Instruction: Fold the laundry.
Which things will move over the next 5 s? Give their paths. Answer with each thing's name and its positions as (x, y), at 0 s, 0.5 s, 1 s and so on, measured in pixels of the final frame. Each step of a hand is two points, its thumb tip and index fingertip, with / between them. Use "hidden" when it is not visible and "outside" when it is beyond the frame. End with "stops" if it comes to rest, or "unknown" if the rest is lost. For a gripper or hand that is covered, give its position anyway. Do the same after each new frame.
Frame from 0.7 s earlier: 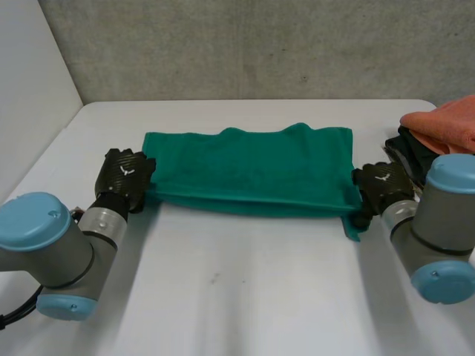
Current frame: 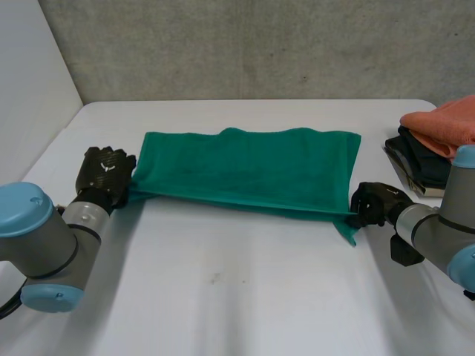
green towel: (249, 174) (250, 172) (250, 171) (252, 194) (257, 208) (262, 197) (268, 199) (286, 205) (260, 205) (240, 206) (246, 211)
left robot hand: (125, 199)/(132, 177) (116, 203)/(124, 180) (107, 207)/(116, 184) (102, 218)/(116, 189) (127, 204)/(141, 167) (143, 189)/(157, 138) (138, 205)/(156, 148) (130, 207)/(149, 149) (108, 196)/(121, 131) (130, 200)/(145, 133) (185, 216)/(208, 154)
right robot hand: (352, 222)/(354, 209) (371, 215)/(367, 199) (390, 208)/(381, 189) (405, 213)/(387, 189) (383, 194)/(366, 166) (383, 194)/(366, 148) (414, 219)/(399, 181) (450, 201)/(437, 179) (301, 204)/(278, 182) (237, 221)/(216, 197) (316, 236)/(308, 210)

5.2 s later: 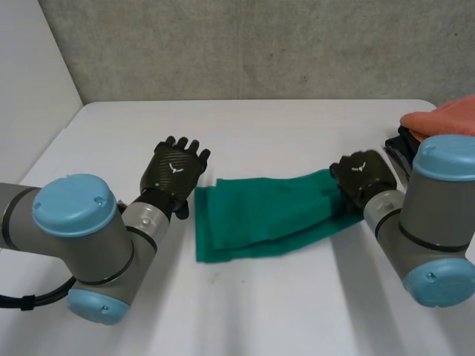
green towel: (276, 214) (260, 218) (252, 221) (250, 221) (247, 221) (242, 214) (247, 201) (307, 140) (416, 59) (463, 116) (466, 125)
left robot hand: (183, 215)/(206, 153) (194, 198)/(215, 130) (234, 224)/(253, 157) (217, 231)/(238, 165) (235, 193)/(282, 112) (234, 193)/(281, 113) (234, 193)/(280, 114) (234, 194)/(279, 114) (232, 195)/(279, 113) (237, 197)/(285, 114) (240, 200)/(289, 116)
right robot hand: (349, 208)/(334, 177) (311, 202)/(294, 149) (284, 216)/(269, 158) (289, 223)/(265, 166) (266, 264)/(243, 205) (262, 244)/(240, 191) (265, 220)/(246, 177) (327, 151)/(313, 120) (434, 50)/(423, 26) outside outside

